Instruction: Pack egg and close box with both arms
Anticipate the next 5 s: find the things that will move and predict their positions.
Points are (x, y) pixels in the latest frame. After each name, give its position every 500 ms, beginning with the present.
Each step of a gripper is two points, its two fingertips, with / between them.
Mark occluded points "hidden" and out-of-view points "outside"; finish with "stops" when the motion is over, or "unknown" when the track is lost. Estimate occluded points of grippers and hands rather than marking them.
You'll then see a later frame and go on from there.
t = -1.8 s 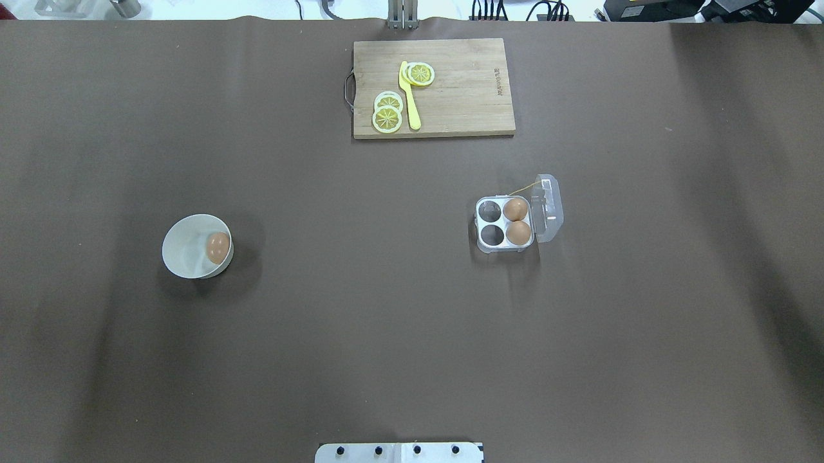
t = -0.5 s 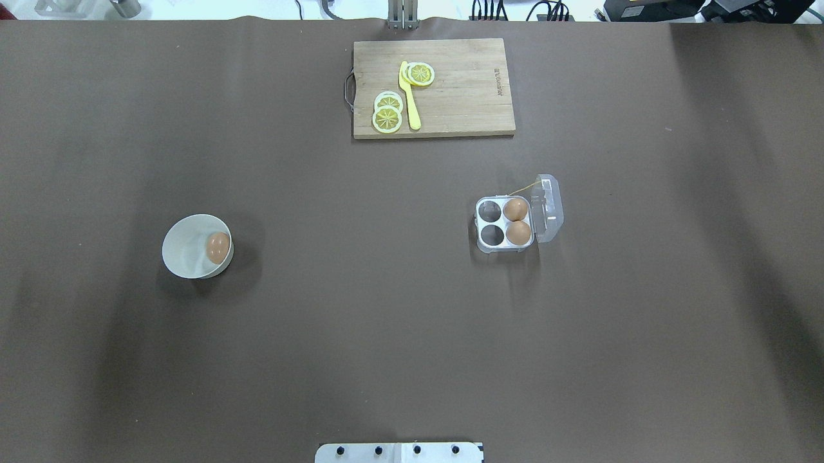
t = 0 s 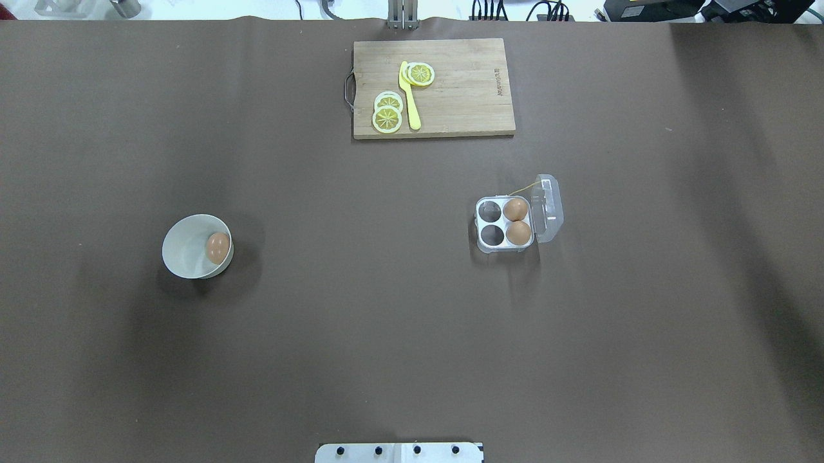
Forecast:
robot's left gripper: outside outside/(23, 151) (79, 174)/(117, 180) (150, 193)/(189, 197) (168, 204)/(210, 205) (167, 230)/(207, 232) (176, 247)/(216, 248) (183, 253)/(222, 256) (181, 256)/(221, 258) (182, 255)/(222, 258) (190, 254)/(226, 256)

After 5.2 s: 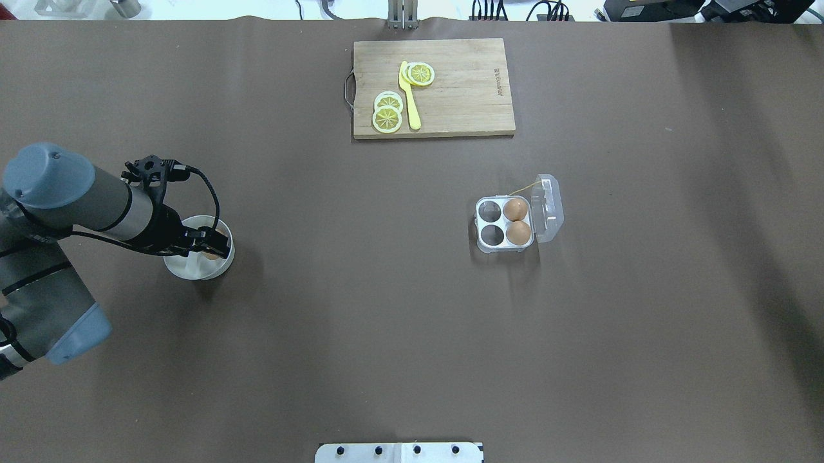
brown egg: (216, 247) (216, 246) (216, 246) (215, 247) (214, 250) (215, 241) (217, 231) (257, 206) (325, 201) (379, 206) (425, 213)
robot's left gripper: (192, 253)/(229, 255) (198, 249)/(234, 251) (202, 248)/(233, 249) (209, 248)/(229, 249) (207, 251)/(228, 252) (206, 260)/(227, 260) (202, 243)/(222, 243) (245, 213)/(266, 211) (311, 205)/(333, 202) (367, 210)/(390, 208) (412, 216)/(436, 215)

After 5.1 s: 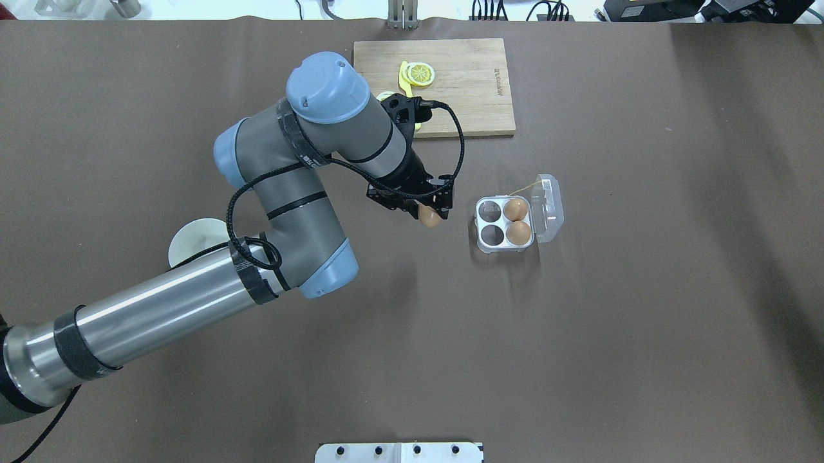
brown egg: (430, 213) (452, 227) (473, 241) (493, 250) (505, 247) (501, 233) (494, 219) (489, 219) (491, 219) (491, 215) (491, 210)
robot's left gripper: (417, 216)/(440, 216) (448, 223)/(472, 224) (465, 241)/(489, 244) (480, 252)/(504, 255) (491, 251)/(516, 254) (490, 236)/(514, 239) (483, 219)/(507, 220) (476, 221)/(499, 222) (479, 221)/(503, 222) (473, 220)/(509, 222) (465, 217)/(512, 219)

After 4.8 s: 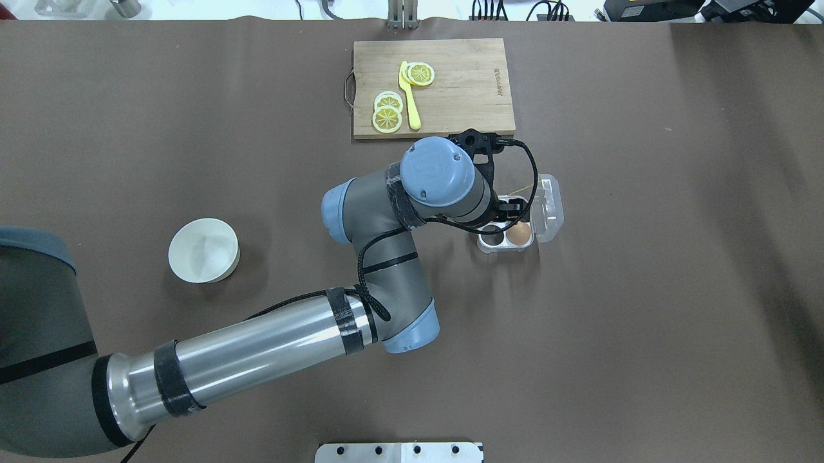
robot's left gripper: (467, 219)/(514, 221) (441, 218)/(488, 220) (361, 202)/(408, 202) (246, 172)/(293, 179) (111, 178)/(157, 193) (6, 185)/(51, 206) outside/(2, 219) outside outside stops
robot's right gripper: outside outside outside outside (780, 202)/(806, 205) (689, 209)/(695, 209) (615, 208)/(616, 208) (588, 200)/(588, 200) (570, 187)/(571, 187) (554, 181)/(555, 181) (537, 186)/(538, 186)

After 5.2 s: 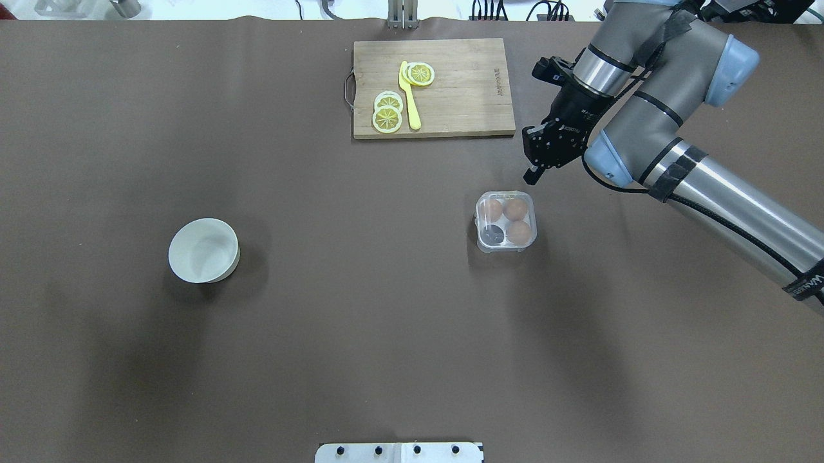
robot's right gripper: (529, 185)/(529, 185) (511, 174)/(512, 174) (553, 145)/(556, 146) (615, 130)/(638, 138) (699, 130)/(733, 141) (770, 159)/(808, 163) (823, 172)/outside outside outside outside outside

